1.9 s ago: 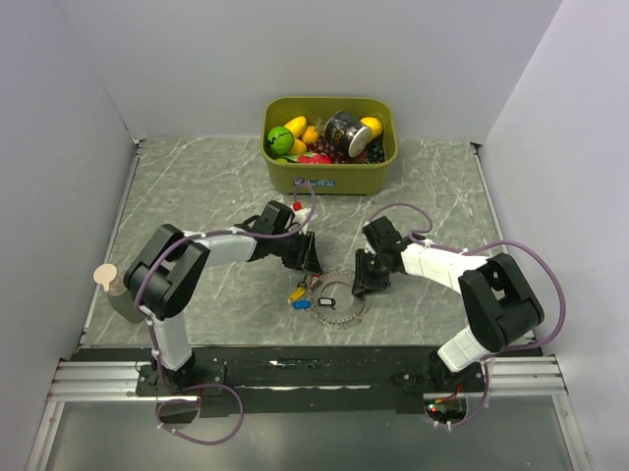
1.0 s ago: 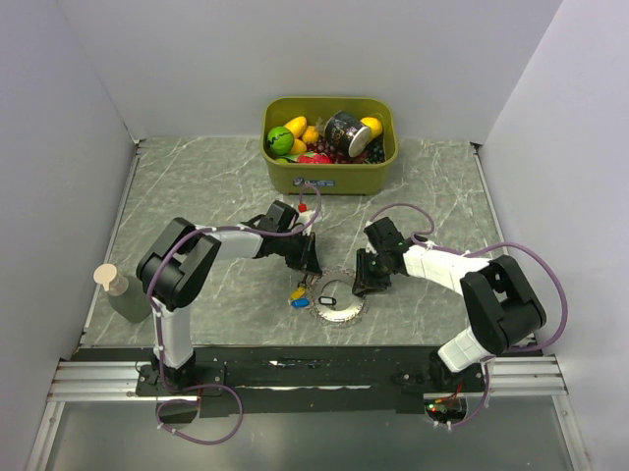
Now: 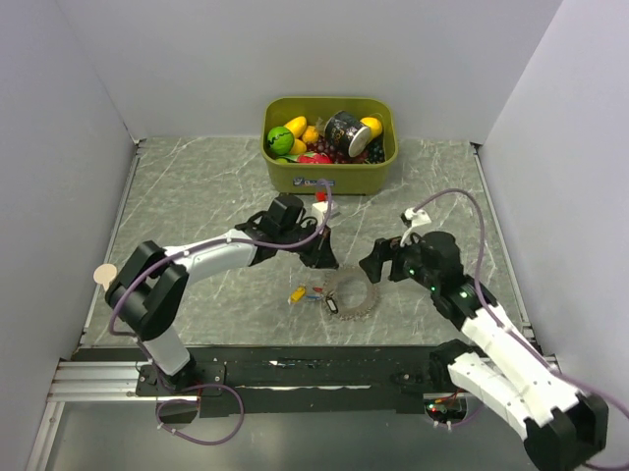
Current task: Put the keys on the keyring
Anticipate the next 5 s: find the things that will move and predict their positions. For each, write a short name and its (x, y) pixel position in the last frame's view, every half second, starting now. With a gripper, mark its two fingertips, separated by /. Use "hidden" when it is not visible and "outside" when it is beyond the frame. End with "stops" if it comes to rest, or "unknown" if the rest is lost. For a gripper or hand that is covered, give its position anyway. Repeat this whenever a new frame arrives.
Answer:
large metal keyring disc: (351, 292) (346, 292) (344, 297) (343, 300) (344, 302) (342, 304) (340, 303) (343, 298) (346, 290) (353, 295) (352, 293)
robot's left gripper: (338, 266)/(338, 266) (340, 269)/(340, 269) (340, 276)/(340, 276) (341, 275)/(341, 275) (340, 277)/(340, 277) (340, 277)/(340, 277) (339, 275)/(339, 275) (330, 252)/(334, 269) (337, 254)/(336, 272) (346, 255)/(345, 266) (349, 262)/(349, 262)
robot's right gripper: (361, 262)/(388, 254) (350, 271)/(367, 246) (346, 279)/(352, 261) (344, 282)/(347, 268) (343, 277)/(344, 272) (341, 276)/(341, 276) (342, 275)/(342, 275) (345, 271)/(345, 271) (350, 261)/(350, 261) stops

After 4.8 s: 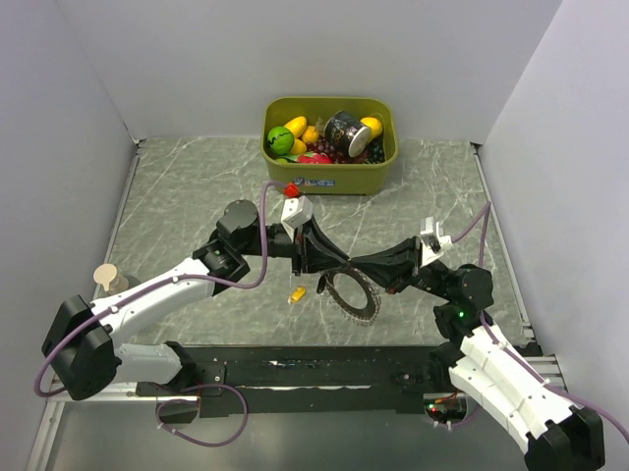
large metal keyring disc: (352, 293) (353, 292) (345, 289) (327, 280) (298, 268) (277, 271) (264, 272) (259, 271) (260, 271) (262, 271) (265, 274)
robot's left gripper: (348, 260)/(348, 263) (349, 261)/(349, 261) (339, 260)/(339, 260) (326, 260)/(326, 260) (287, 248)/(287, 248) (271, 253)/(271, 253) (246, 252)/(246, 252) (245, 251)/(245, 251) (246, 251)/(246, 251) (248, 251)/(248, 251) (254, 254)/(254, 254)
robot's right gripper: (351, 259)/(351, 259) (352, 258)/(353, 256) (355, 269)/(366, 236) (354, 258)/(372, 231) (334, 239)/(359, 231) (304, 288)/(324, 273) (291, 291)/(306, 276) (295, 290)/(305, 280) (298, 288)/(300, 286) (310, 285)/(310, 285) (305, 291)/(313, 284)

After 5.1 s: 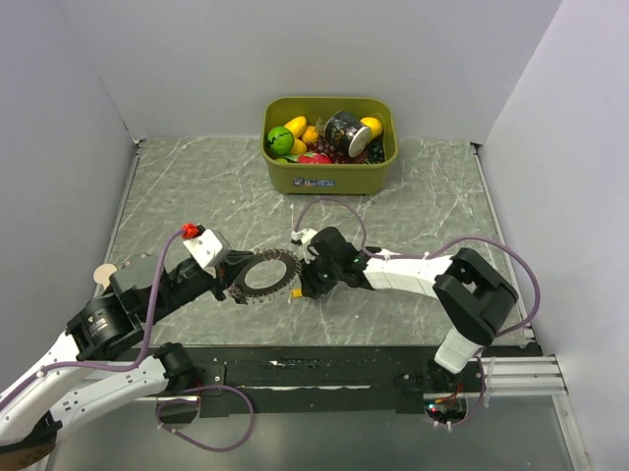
robot's right gripper: (303, 293)/(311, 286) (298, 290)/(306, 283) (302, 285)/(302, 285) (314, 276)/(314, 276) (303, 286)/(316, 274) (300, 283)/(310, 277) (308, 280)/(308, 280) (307, 280)/(313, 277) (304, 282)/(315, 276) (305, 283)/(311, 280) (312, 282)/(312, 282)

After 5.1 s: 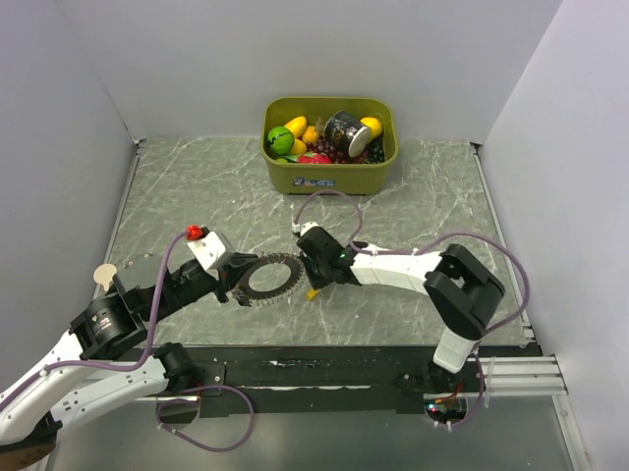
large metal keyring disc: (270, 278) (273, 278) (277, 278) (277, 278) (276, 280) (274, 280) (277, 280) (278, 283) stops
key with yellow tag: (313, 291) (324, 289) (327, 306) (323, 309) (323, 310) (326, 310) (337, 301) (342, 289) (338, 293) (333, 304) (334, 304)
robot's left gripper: (259, 257)/(259, 257) (264, 258)/(264, 258) (269, 257)/(269, 257) (269, 257)/(269, 257) (269, 258)/(269, 258) (269, 259)/(269, 259) (268, 259)/(268, 259) (275, 263)/(275, 263) stops
robot's right gripper: (314, 280)/(314, 280) (325, 271)/(325, 271) (326, 295)/(326, 295) (319, 295)/(327, 289) (319, 302)/(327, 296) (323, 297)/(323, 297) (330, 289)/(330, 289) (339, 283)/(339, 283) (337, 285)/(337, 285) (324, 297)/(344, 284) (334, 298)/(349, 291)

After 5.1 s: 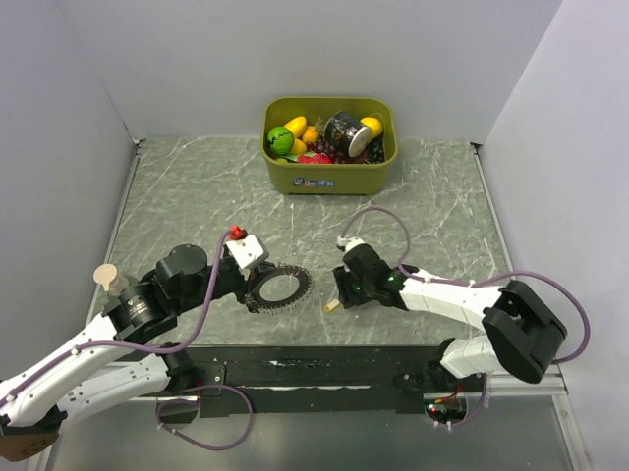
large metal keyring disc: (280, 287) (280, 287) (280, 287) (280, 288) (281, 290) (286, 294) (292, 301) (295, 306) stops
key with yellow tag: (334, 304) (334, 304) (334, 304) (335, 299) (342, 285) (344, 281) (334, 284) (321, 293) (314, 297) (309, 297) (305, 298)
robot's left gripper: (275, 267)/(275, 267) (275, 267)/(275, 267) (275, 267)/(275, 267) (275, 266)/(275, 266) (280, 269)/(280, 269) (285, 272)/(285, 272) (296, 276)/(296, 276) (300, 282)/(300, 282) stops
robot's right gripper: (340, 299)/(354, 294) (345, 302)/(352, 301) (342, 300)/(345, 299) (342, 298)/(342, 298) (346, 276)/(346, 276) (348, 275)/(348, 275) (338, 274)/(338, 274) (321, 285)/(321, 285) (309, 292)/(309, 292) (306, 284)/(306, 284) (307, 280)/(307, 280)

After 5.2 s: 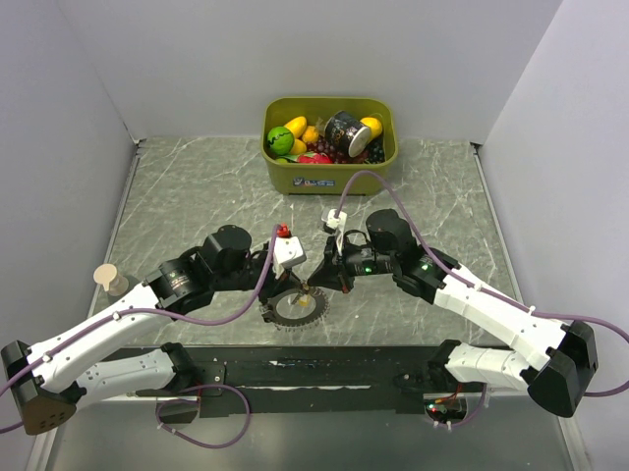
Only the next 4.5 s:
large metal keyring disc: (296, 307) (293, 307) (295, 304) (300, 301) (305, 308) (305, 313) (305, 316) (307, 313) stops
key with yellow tag: (304, 298) (304, 298) (307, 297) (314, 292) (318, 300) (317, 303) (316, 304) (316, 299) stops
robot's left gripper: (300, 283)/(300, 283) (297, 282)/(297, 282) (296, 283)/(296, 283) (301, 280)/(301, 280) (305, 286)/(305, 286) (306, 288)/(306, 288) (304, 285)/(304, 287) (306, 258)/(309, 278) (312, 270)/(313, 281) (310, 275)/(311, 283)
robot's right gripper: (308, 281)/(308, 281) (308, 280)/(308, 280) (307, 283)/(308, 282) (319, 290)/(324, 263) (314, 295)/(314, 270) (309, 289)/(308, 284) (308, 285)/(308, 285) (308, 282)/(308, 282) stops

